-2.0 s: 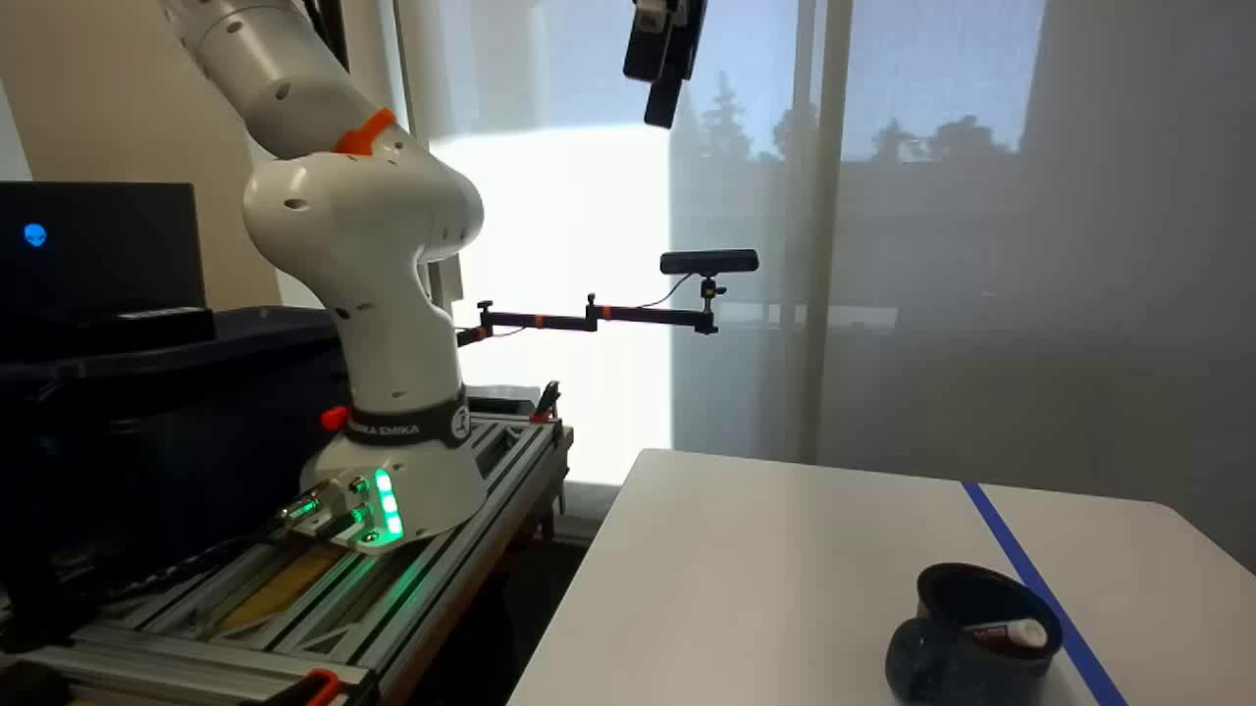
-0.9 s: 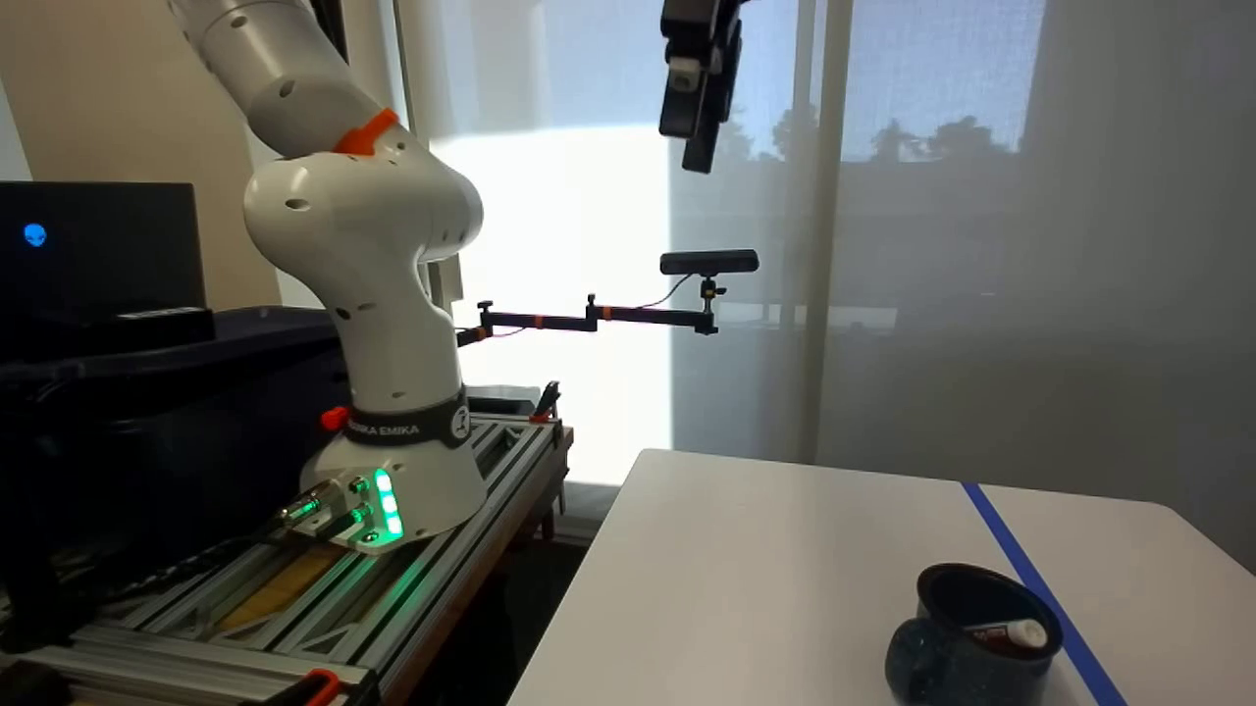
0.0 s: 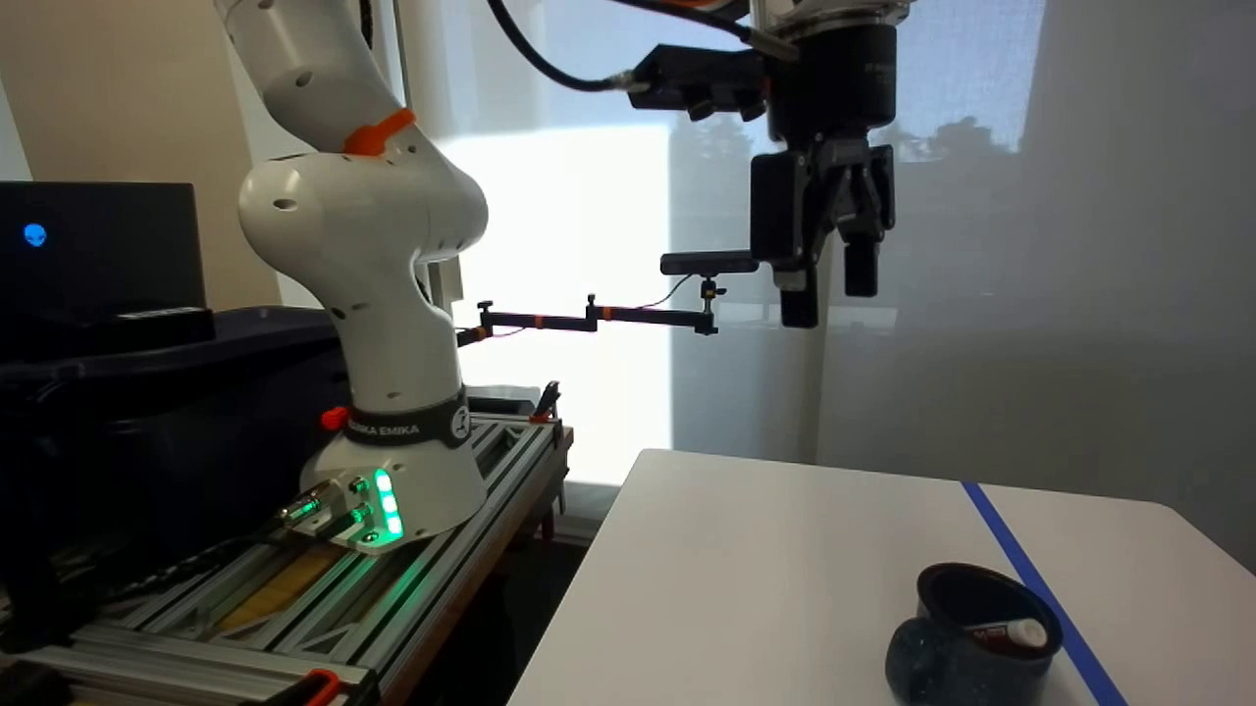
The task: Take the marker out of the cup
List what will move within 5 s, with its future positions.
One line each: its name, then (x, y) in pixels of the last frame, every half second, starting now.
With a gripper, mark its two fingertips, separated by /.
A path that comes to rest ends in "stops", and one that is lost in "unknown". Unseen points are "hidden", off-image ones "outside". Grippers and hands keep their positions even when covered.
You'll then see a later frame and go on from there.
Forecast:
gripper: (802, 327)/(857, 299) (846, 397)/(923, 354) (887, 414)/(991, 360) (930, 445)/(1044, 391) (947, 473)/(1061, 429) (931, 516)/(1043, 482) (921, 539)/(1033, 510) (918, 569)/(1035, 545) (939, 609)/(1061, 591) (970, 629)/(1094, 612) (973, 628)/(1090, 609)

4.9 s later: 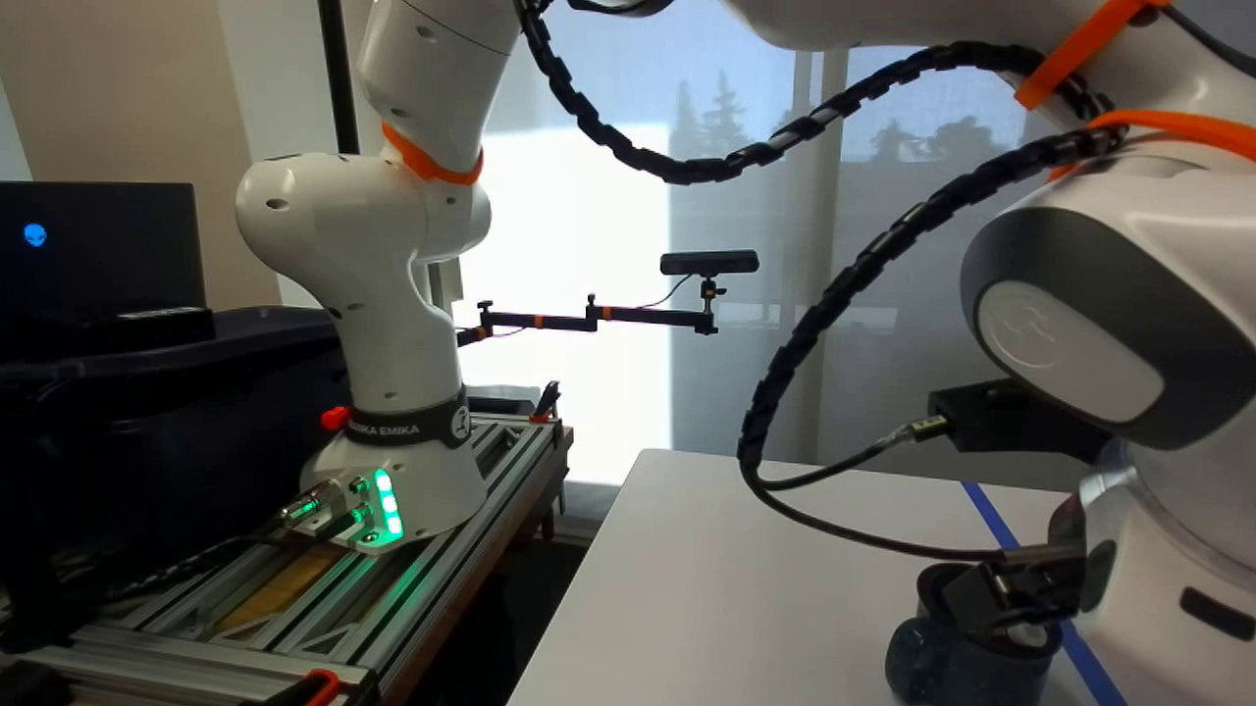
red and white marker: (991, 633) (991, 633) (991, 633) (991, 633) (987, 616) (969, 528) (885, 458) (817, 472) (783, 526) hidden hidden
gripper: (972, 628)/(1090, 610) (988, 632)/(1082, 616) (1000, 634)/(1059, 623) (1002, 631)/(1030, 627) (1004, 609)/(1029, 603) (971, 507)/(995, 500) (877, 415)/(900, 408) (804, 451)/(826, 446) (769, 508)/(791, 505) (746, 561)/(767, 555) (743, 619)/(764, 611)

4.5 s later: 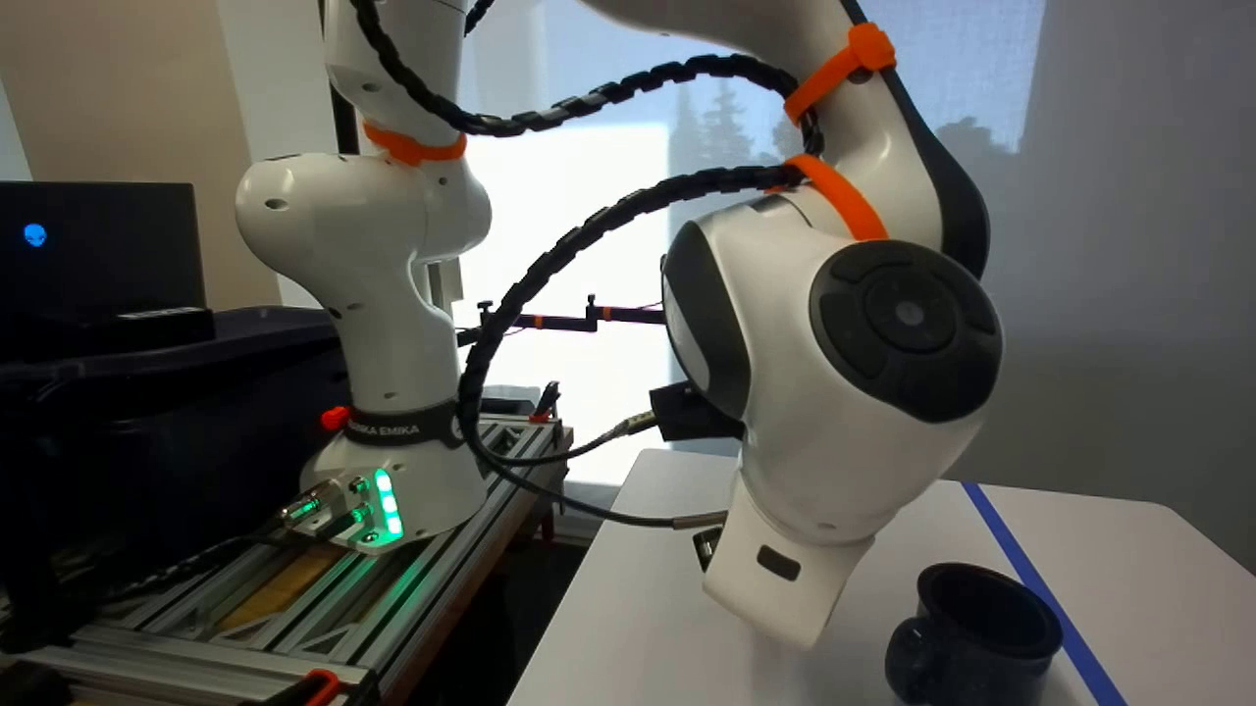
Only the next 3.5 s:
red and white marker: hidden hidden hidden (772, 684) (809, 681) (837, 667) (847, 660) (848, 659)
gripper: (746, 564)/(767, 558) (743, 623)/(764, 616) (757, 686)/(779, 677) outside/(806, 704) (777, 693)/(839, 651) (779, 602)/(825, 552) (809, 523)/(835, 480) (796, 505)/(826, 463)

